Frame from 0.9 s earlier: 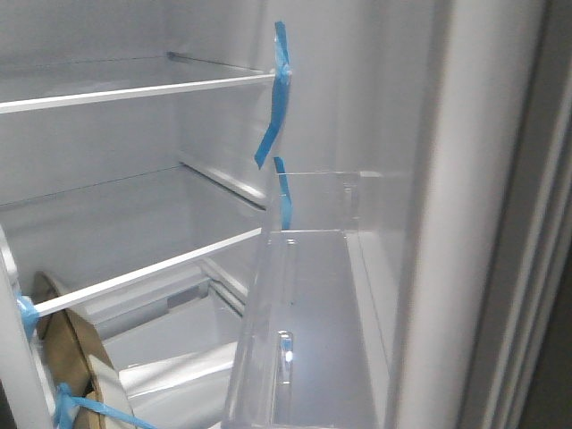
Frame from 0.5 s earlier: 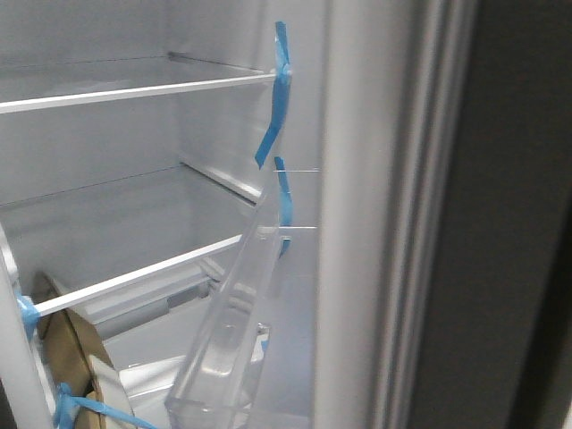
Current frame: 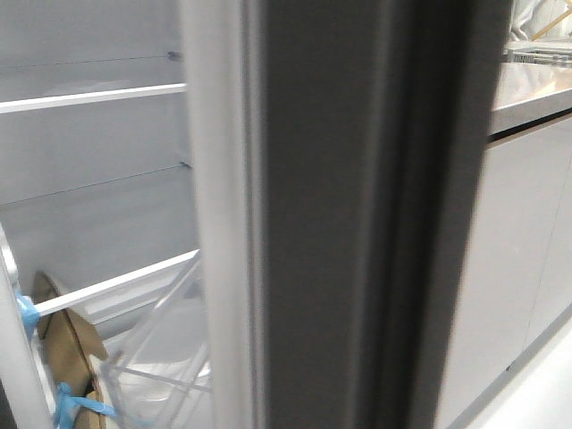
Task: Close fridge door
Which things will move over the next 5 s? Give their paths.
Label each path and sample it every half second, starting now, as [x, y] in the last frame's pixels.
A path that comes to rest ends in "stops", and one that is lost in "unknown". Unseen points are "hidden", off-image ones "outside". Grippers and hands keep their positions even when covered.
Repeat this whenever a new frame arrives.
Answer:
gray fridge door: [331, 219] [259, 213] [237, 212] [214, 211] [203, 211] stops

